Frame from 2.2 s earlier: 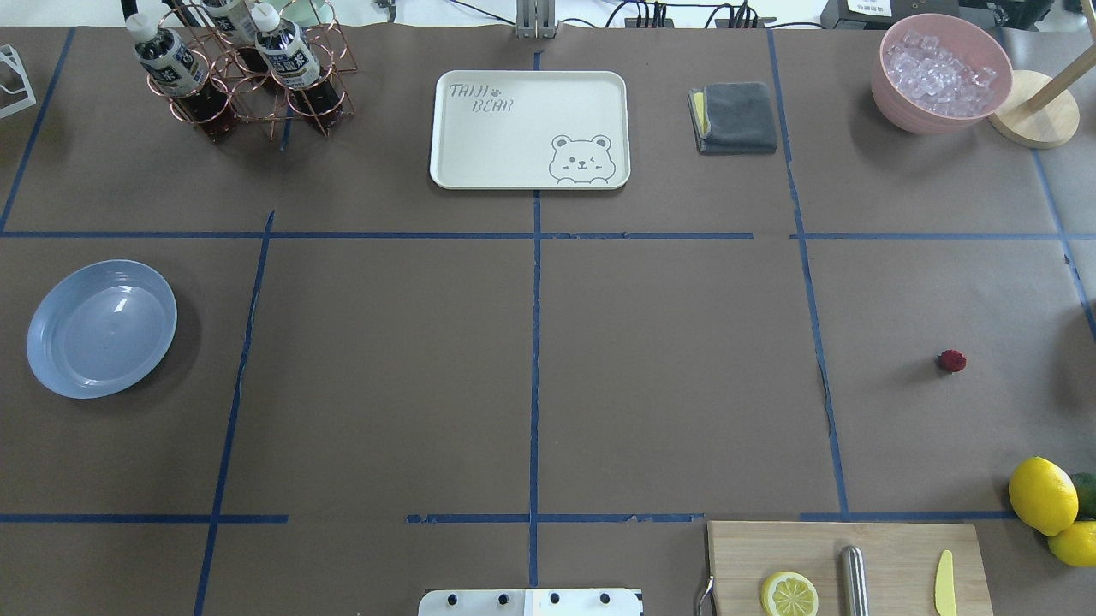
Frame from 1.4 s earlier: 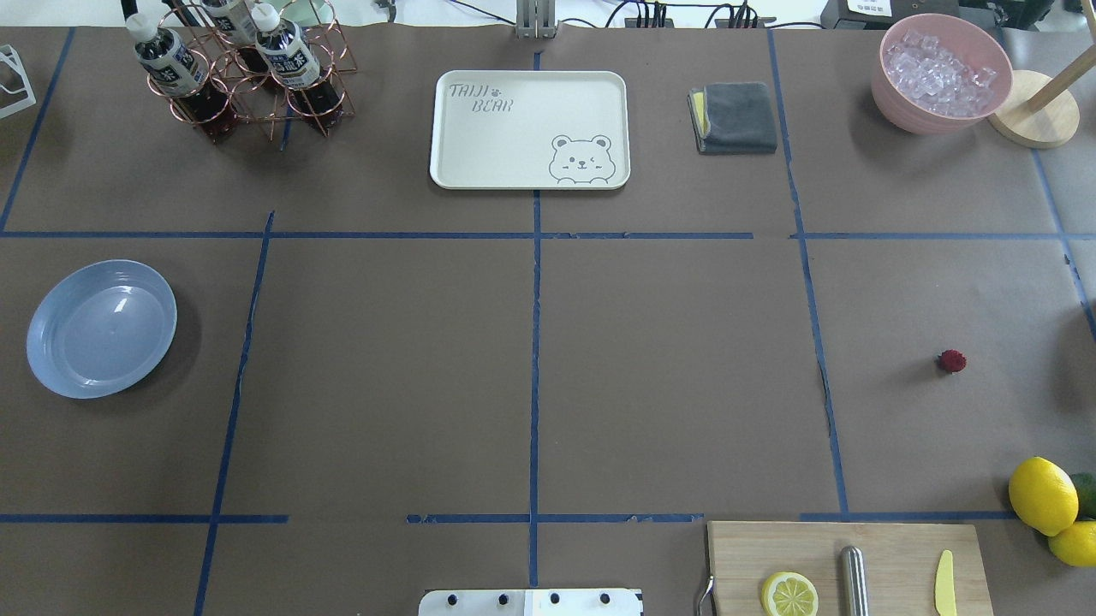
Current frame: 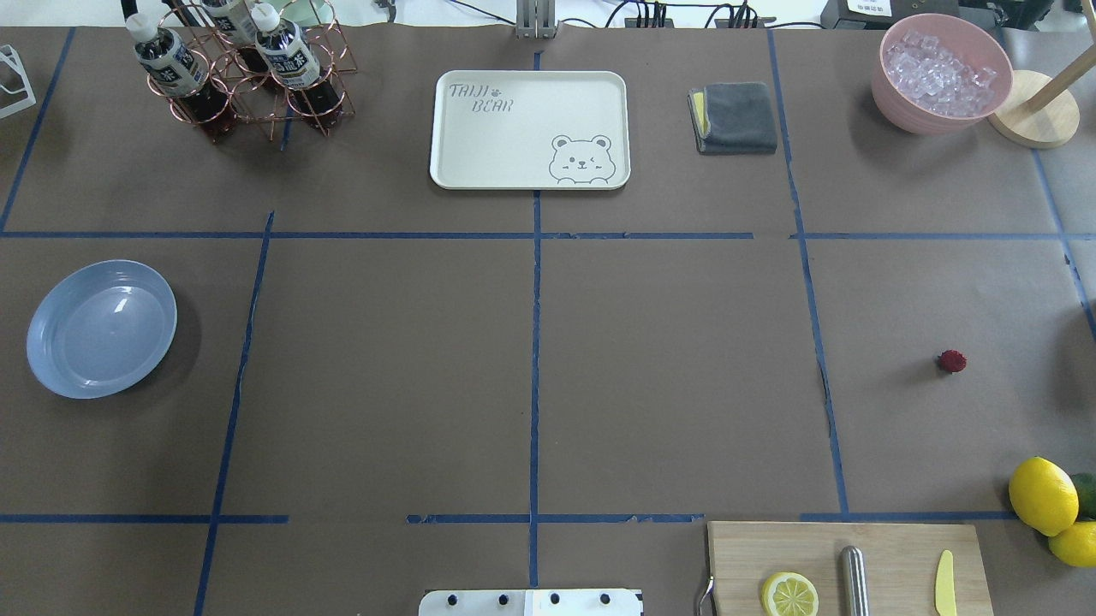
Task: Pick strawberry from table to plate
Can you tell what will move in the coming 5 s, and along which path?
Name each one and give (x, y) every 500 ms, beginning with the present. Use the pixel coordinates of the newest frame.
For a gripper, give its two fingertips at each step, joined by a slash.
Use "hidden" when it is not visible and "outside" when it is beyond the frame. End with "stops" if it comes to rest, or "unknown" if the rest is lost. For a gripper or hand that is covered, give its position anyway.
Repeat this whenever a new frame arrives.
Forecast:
blue plate: (101, 329) (101, 329) (101, 329) (101, 329) (101, 329) (101, 329) (101, 329) (108, 330) (126, 325) (226, 289) (385, 298)
robot's left gripper: outside outside outside/(43, 321) (11, 305)/(56, 320) (21, 307)/(64, 322) (31, 309)/(70, 323) (37, 313)/(71, 325) (53, 318)/(65, 323) (86, 294)/(91, 295) (156, 272)/(159, 272) (309, 295)/(312, 294)

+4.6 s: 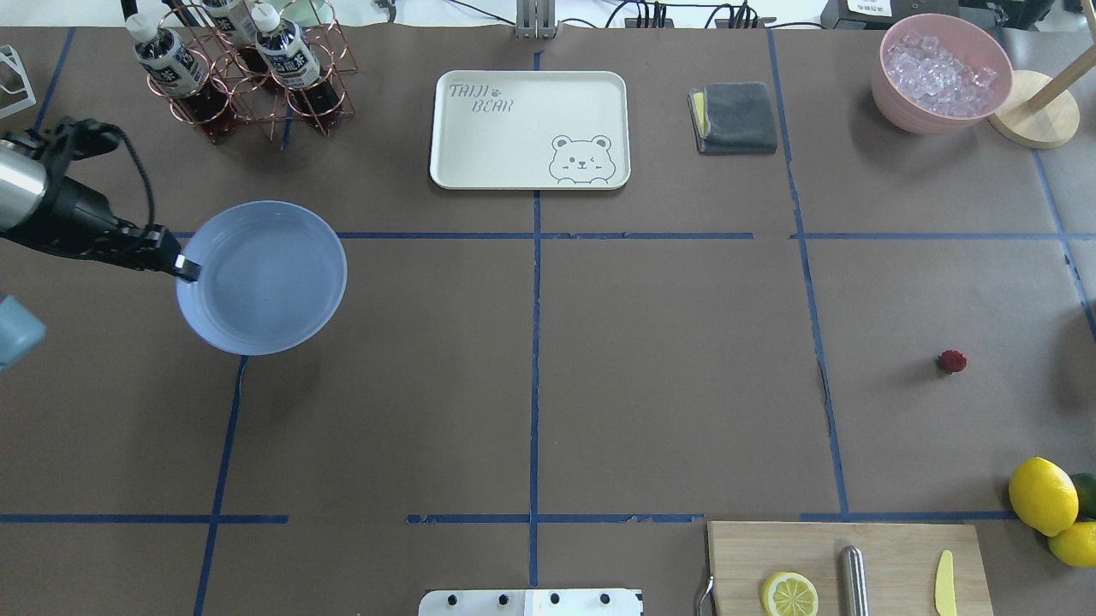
blue plate: (262, 277) (425, 305) (521, 330) (528, 335) (533, 341) stops
robot's left gripper: (189, 274)/(192, 274) (352, 307)/(355, 307) (452, 341)/(455, 340) (470, 350)/(473, 349) (470, 354)/(473, 353) (468, 354)/(473, 353) (451, 347)/(483, 338) (419, 306)/(461, 292) (415, 294)/(457, 279) stops
robot's right gripper: outside outside outside outside outside outside outside (1048, 305)/outside (951, 336)/(1009, 335) (931, 357)/(989, 355) (933, 365)/(986, 363)

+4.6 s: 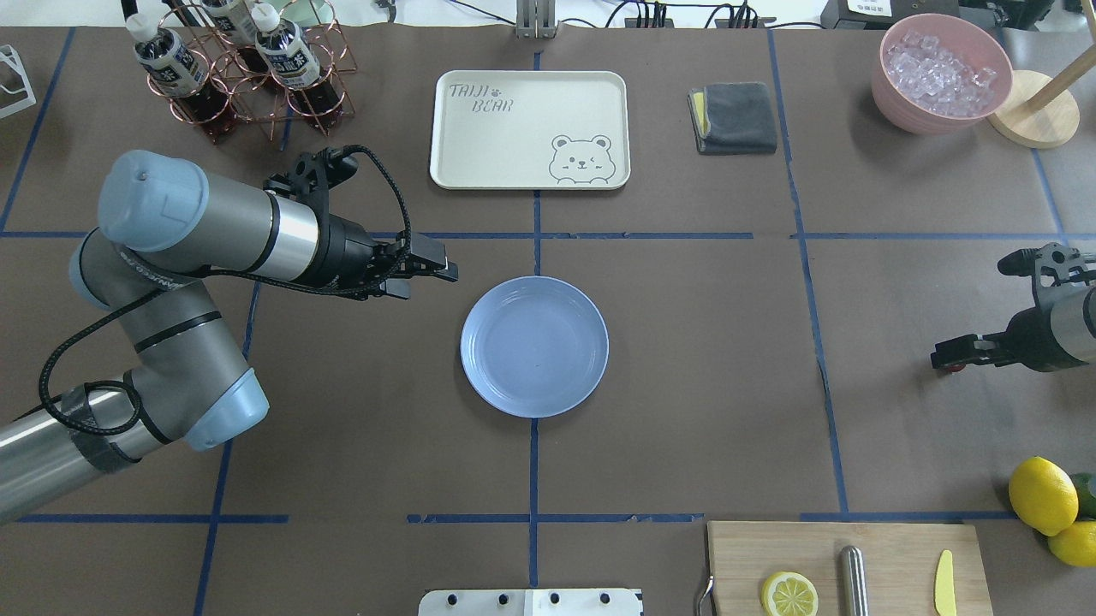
red strawberry: (950, 361) (950, 361) (949, 361) (945, 359) (912, 340) (785, 321) (629, 314) hidden hidden hidden hidden
robot's left gripper: (411, 290)/(455, 275) (408, 293)/(452, 277) (407, 293)/(451, 278) (407, 293)/(451, 277) (405, 292)/(449, 277) (360, 286)/(403, 269) (230, 270)/(271, 265) (85, 261)/(127, 271) (72, 259)/(114, 271) stops
robot's right gripper: (932, 360)/(989, 358) (931, 365)/(982, 363) (924, 360)/(969, 358) (934, 360)/(955, 359) (907, 339)/(928, 339) (768, 312)/(789, 316) (613, 309)/(635, 316) (511, 320)/(534, 328) (510, 327)/(531, 335) (520, 330)/(541, 338) (524, 332)/(545, 339)

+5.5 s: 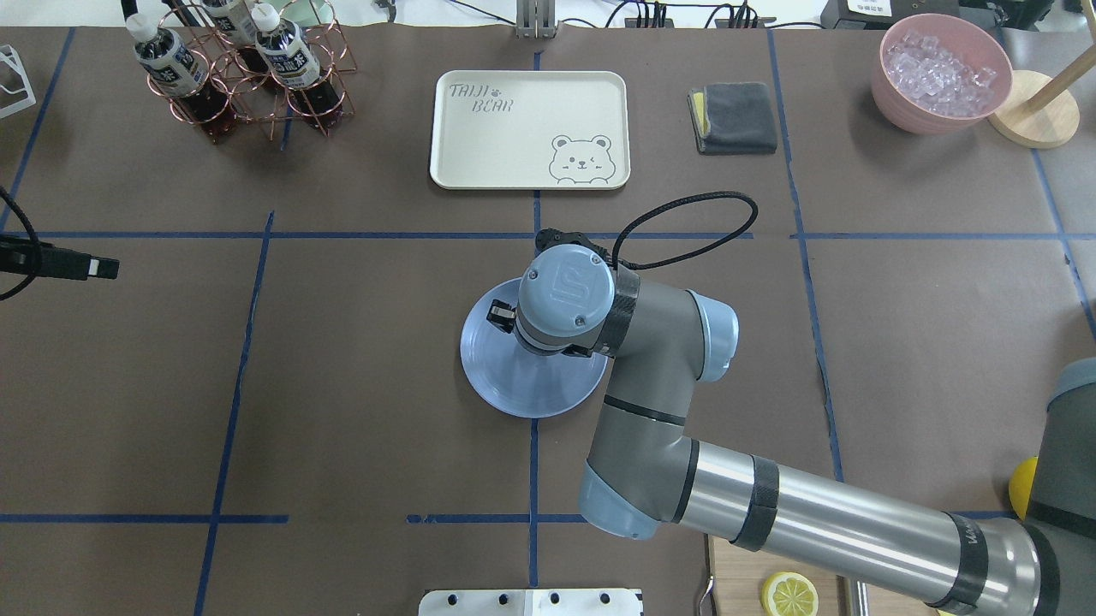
robot's left gripper: (73, 258)/(115, 269) (74, 258)/(116, 269) (73, 259)/(116, 270) (70, 260)/(113, 271) (48, 261)/(91, 277) outside outside outside outside outside outside
robot's right gripper: (525, 335)/(546, 342) (527, 338)/(548, 346) (515, 335)/(560, 351) (507, 323)/(568, 345) (630, 320)/(698, 339) (848, 293)/(919, 294) (1044, 276)/outside outside outside stops

